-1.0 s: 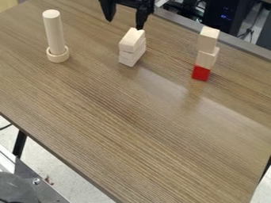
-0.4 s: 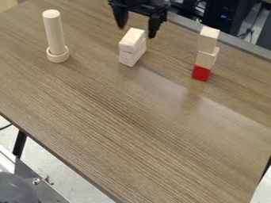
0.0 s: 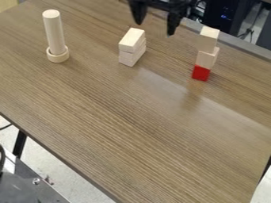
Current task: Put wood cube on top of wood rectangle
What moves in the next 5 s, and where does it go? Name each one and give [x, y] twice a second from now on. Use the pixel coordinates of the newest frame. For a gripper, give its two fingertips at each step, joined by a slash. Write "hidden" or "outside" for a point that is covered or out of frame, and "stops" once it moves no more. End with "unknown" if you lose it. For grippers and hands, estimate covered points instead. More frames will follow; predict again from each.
wooden cube: [208, 39] [208, 39] [208, 39] [208, 39] [208, 39] [208, 39] [208, 39] [195, 27] [177, 19] [159, 12] [144, 11]
black robot gripper: [139, 25]/[170, 36] [162, 13]/[194, 22] [186, 11]/[222, 22] [195, 19]/[230, 29] [199, 25]/[233, 35] [198, 31]/[228, 40] [197, 37]/[219, 44] [184, 24]/[207, 31] [166, 16]/[188, 23] [148, 7]/[170, 14] [134, 6]/[155, 14]

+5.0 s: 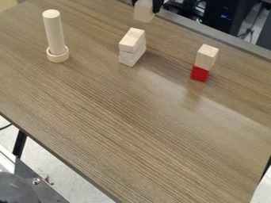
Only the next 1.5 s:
wooden cube: [144, 11] [139, 14] [137, 16] [134, 23]
black robot gripper: [134, 6]/[155, 14] [129, 10]/[150, 17] [127, 12]/[147, 20] [124, 19]/[144, 26]

